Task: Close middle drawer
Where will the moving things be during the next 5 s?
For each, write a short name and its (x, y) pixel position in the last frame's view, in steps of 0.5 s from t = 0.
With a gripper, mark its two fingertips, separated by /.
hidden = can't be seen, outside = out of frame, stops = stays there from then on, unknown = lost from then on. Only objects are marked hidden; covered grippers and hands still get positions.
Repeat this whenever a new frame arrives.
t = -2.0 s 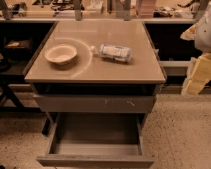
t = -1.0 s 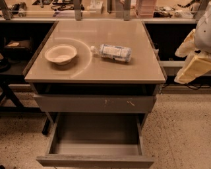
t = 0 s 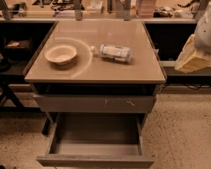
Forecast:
robot gripper: (176, 65)/(176, 69) (176, 64)/(176, 68) (182, 83)/(182, 88) (185, 109)/(185, 113) (179, 125)/(179, 130) (173, 141)/(173, 147) (156, 168)/(156, 168) (148, 168)/(148, 168) (144, 168)/(144, 168) (137, 168)/(137, 168) (131, 168)/(131, 168)

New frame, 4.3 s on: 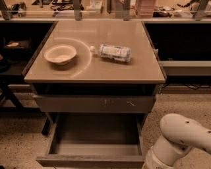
gray wooden drawer: (97, 139) (97, 139) (97, 139) (97, 139) (97, 139) (97, 139) (97, 138) (97, 133) (97, 127) stops
robot gripper: (139, 168)/(139, 168) (133, 168)/(133, 168) (127, 168)/(127, 168) (121, 168)/(122, 168) (120, 168)/(121, 168) (120, 167)/(120, 168) (120, 166)/(121, 168) (122, 158)/(123, 168) (124, 151)/(124, 168) (122, 159)/(122, 168) (120, 167)/(121, 168)

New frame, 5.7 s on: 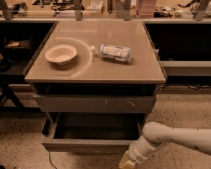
gray wooden drawer: (97, 127) (97, 127) (97, 127) (97, 125) (97, 125) (97, 123) (98, 118) stops
robot gripper: (119, 164)/(120, 168) (120, 159)/(120, 162) (119, 154)/(119, 157) (118, 150)/(119, 153) (118, 150)/(119, 153) (119, 146)/(119, 157) (122, 135)/(121, 168) (121, 137)/(120, 166) (119, 144)/(118, 160) (117, 143)/(116, 154) (114, 142)/(114, 148)

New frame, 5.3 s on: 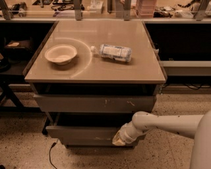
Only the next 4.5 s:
gray wooden drawer: (98, 117) (98, 115) (98, 115) (98, 114) (98, 114) (98, 112) stops
robot gripper: (112, 141)/(113, 144) (112, 137)/(112, 140) (111, 136)/(112, 139) (112, 135)/(112, 140) (113, 132)/(111, 145) (114, 129)/(113, 152) (114, 127)/(113, 154) outside outside outside

